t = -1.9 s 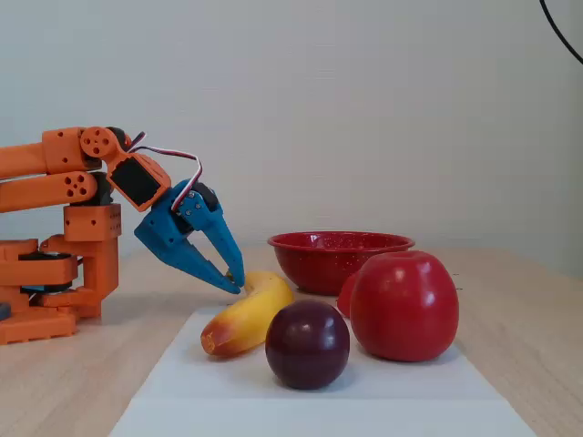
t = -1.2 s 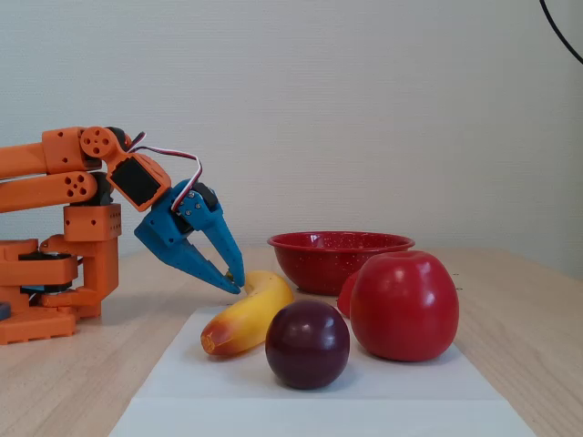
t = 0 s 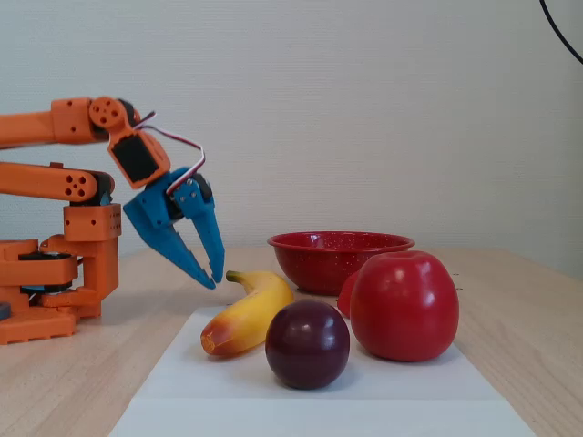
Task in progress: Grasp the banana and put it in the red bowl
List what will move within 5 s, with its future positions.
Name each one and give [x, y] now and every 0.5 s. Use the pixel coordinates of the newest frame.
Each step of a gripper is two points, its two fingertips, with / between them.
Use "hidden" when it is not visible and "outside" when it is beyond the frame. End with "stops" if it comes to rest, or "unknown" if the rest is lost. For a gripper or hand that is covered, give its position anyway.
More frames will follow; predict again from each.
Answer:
yellow banana: [251, 313] [251, 313] [251, 313] [251, 313] [251, 313] [251, 313] [250, 314] [251, 297] [259, 253] [267, 208] [291, 176]
blue gripper: [213, 289]/[219, 282] [201, 263]/[208, 258] [215, 243]/[233, 242] [226, 250]/[289, 248] [222, 276]/[321, 269] [220, 302]/[327, 293] [224, 316]/[317, 310] [232, 301]/[303, 299] [245, 262]/[306, 263] [258, 224]/[309, 227] [285, 195]/[327, 182]

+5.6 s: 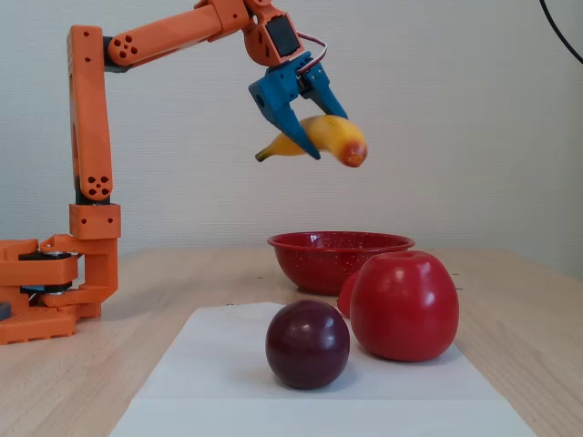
yellow banana: [319, 137] [325, 204] [331, 226] [345, 237] [346, 237] [350, 237] [353, 237] [358, 237] [350, 237] stops
blue gripper: [318, 159]/[349, 128] [323, 223]/[356, 194] [319, 232]/[352, 205] [318, 215]/[340, 200] [314, 203]/[319, 198] [307, 201]/[311, 194] [301, 198]/[303, 189] [291, 232]/[291, 224] [276, 248]/[279, 239] [247, 283]/[251, 276] [239, 291]/[242, 284]

